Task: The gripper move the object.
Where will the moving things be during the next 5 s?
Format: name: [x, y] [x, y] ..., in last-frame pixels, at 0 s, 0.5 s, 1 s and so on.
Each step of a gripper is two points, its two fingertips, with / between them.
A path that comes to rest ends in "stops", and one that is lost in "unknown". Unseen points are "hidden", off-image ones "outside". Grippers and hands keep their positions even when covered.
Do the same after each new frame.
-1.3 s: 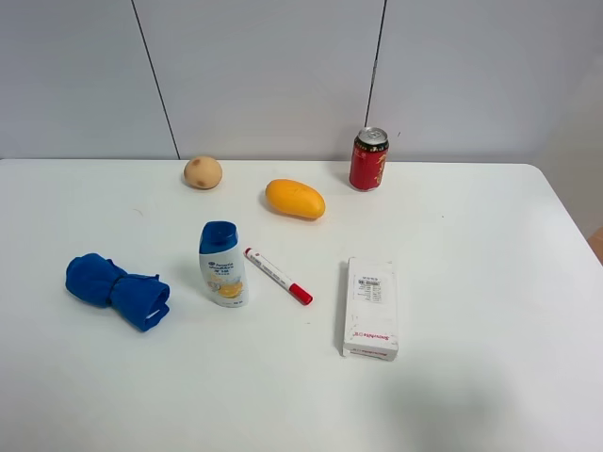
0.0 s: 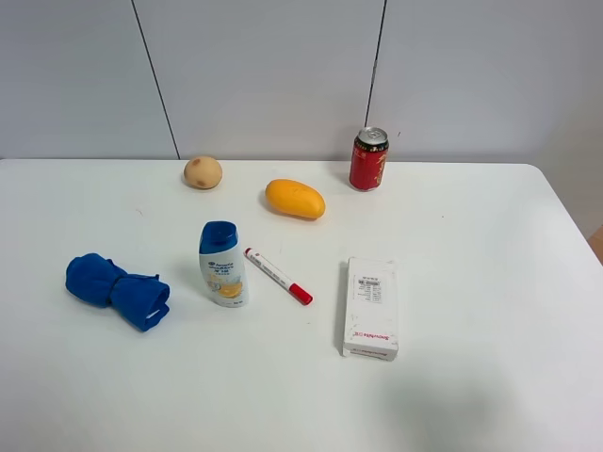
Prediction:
tan round soft ball: [203, 172] [203, 172] [203, 172] [203, 172] [203, 172] [203, 172] [205, 173] [211, 175] [226, 171] [247, 159] [267, 175]
black robot gripper: outside outside [140, 139]/[71, 137] [172, 133]/[112, 132] [194, 143]/[142, 143] [209, 159]/[165, 158] [215, 166]/[173, 166] [220, 174]/[193, 174] [231, 176]/[216, 171] [251, 167]/[237, 161] [271, 184]/[259, 177]

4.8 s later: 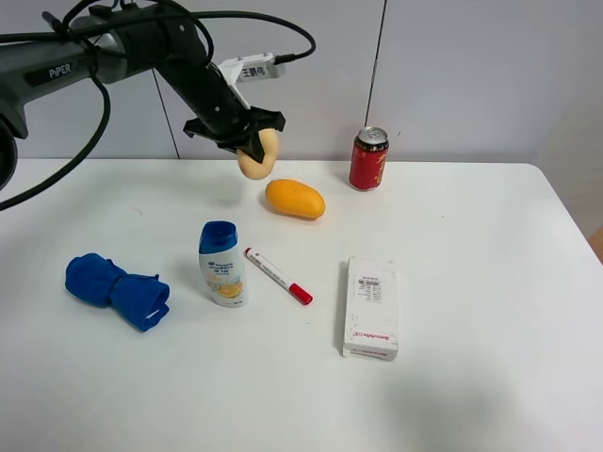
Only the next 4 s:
tan round soft ball: [257, 153] [278, 199] [277, 218] [280, 229] [278, 233] [272, 233] stops
black robot gripper: [261, 163]/[248, 156] [281, 207]/[270, 199] [279, 225]/[269, 217] [295, 233]/[269, 224] [294, 177]/[240, 165] [267, 100]/[204, 86] outside outside outside

